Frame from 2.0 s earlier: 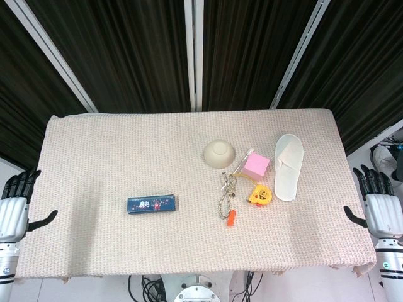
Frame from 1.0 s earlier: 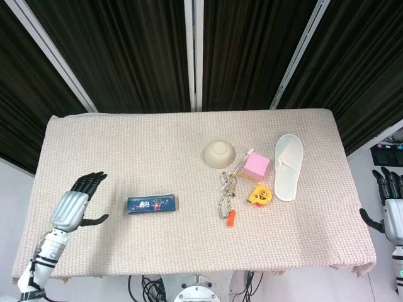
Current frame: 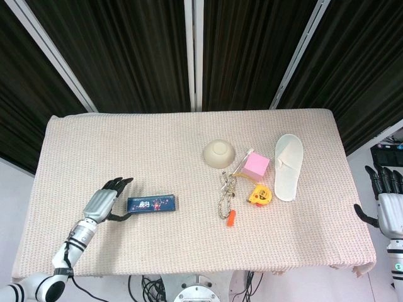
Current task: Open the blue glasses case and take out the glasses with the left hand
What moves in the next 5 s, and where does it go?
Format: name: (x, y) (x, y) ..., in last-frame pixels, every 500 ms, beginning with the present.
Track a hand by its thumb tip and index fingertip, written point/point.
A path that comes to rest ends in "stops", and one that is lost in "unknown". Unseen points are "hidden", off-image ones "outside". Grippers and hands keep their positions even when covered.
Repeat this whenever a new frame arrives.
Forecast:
blue glasses case: (151, 204) (151, 204) (151, 203) (153, 203) (157, 206) (157, 209) (156, 205) (156, 200) stops
left robot hand: (131, 213)/(133, 179) (133, 213)/(135, 184) (134, 211)/(133, 195) (135, 213)/(134, 198) (140, 213)/(138, 200) (138, 209)/(136, 199) (137, 199)/(132, 191) (139, 196)/(133, 182) (144, 219)/(152, 185) (155, 239)/(166, 225) (164, 236)/(175, 222)

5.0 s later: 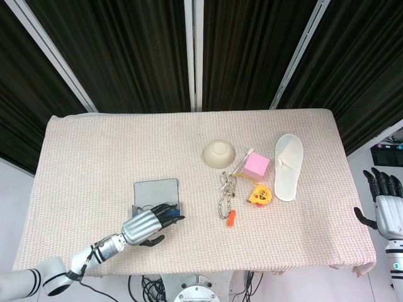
blue glasses case: (156, 199) (156, 199) (154, 195) (147, 191) (138, 191) (133, 194) (128, 201) (127, 211) (128, 216) stops
thin-framed glasses: (157, 208) (157, 208) hidden hidden (145, 191) (140, 190) (132, 193) (127, 201) (124, 207) stops
left robot hand: (164, 236)/(175, 222) (165, 230)/(178, 217) (166, 219)/(177, 205) (158, 206)/(169, 189) (147, 196)/(158, 175) (141, 182)/(147, 169) (127, 185)/(131, 175) (113, 197)/(115, 189) (109, 207)/(110, 199) (117, 201)/(120, 182) (119, 209)/(122, 186)
right robot hand: (355, 208)/(363, 171) (355, 208)/(363, 171) (357, 208)/(365, 172) (355, 209)/(364, 172) (354, 208)/(363, 172) (353, 207)/(361, 171) (351, 207)/(358, 171) (348, 207)/(355, 171) (347, 207)/(353, 171) (349, 206)/(355, 169) (351, 203)/(359, 165)

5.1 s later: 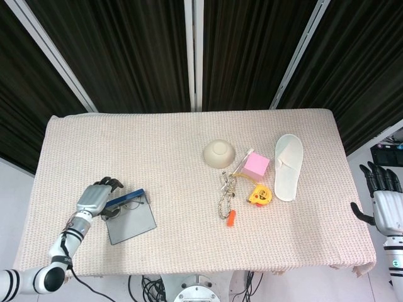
blue glasses case: (128, 216) (128, 216) (128, 216) (128, 215) (127, 212) (129, 204) (129, 201) (129, 201) (127, 195) stops
thin-framed glasses: (123, 208) (123, 208) (123, 208) (123, 207) (123, 204) (125, 196) (128, 205) (130, 210) (128, 204) stops
left robot hand: (119, 210)/(123, 187) (124, 207)/(127, 192) (123, 204)/(125, 194) (123, 202)/(124, 194) (123, 199)/(124, 191) (124, 192)/(125, 184) (125, 189)/(126, 182) (125, 188)/(125, 181) (124, 190)/(123, 164) (129, 203)/(130, 184) (129, 204)/(130, 192)

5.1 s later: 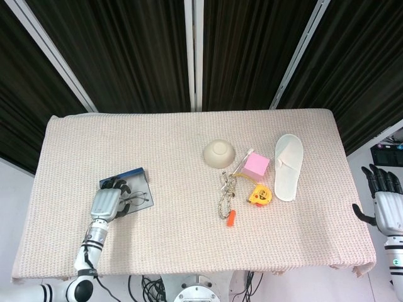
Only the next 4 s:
thin-framed glasses: (128, 202) (128, 202) (130, 202) (131, 204) (132, 206) (135, 213) (143, 231) (146, 234) (146, 233)
left robot hand: (129, 204)/(130, 193) (128, 203)/(128, 198) (130, 204)/(129, 200) (131, 205)/(130, 202) (131, 207)/(130, 205) (133, 214)/(132, 211) (140, 231)/(142, 225) (140, 235)/(148, 213) (133, 222)/(137, 186)

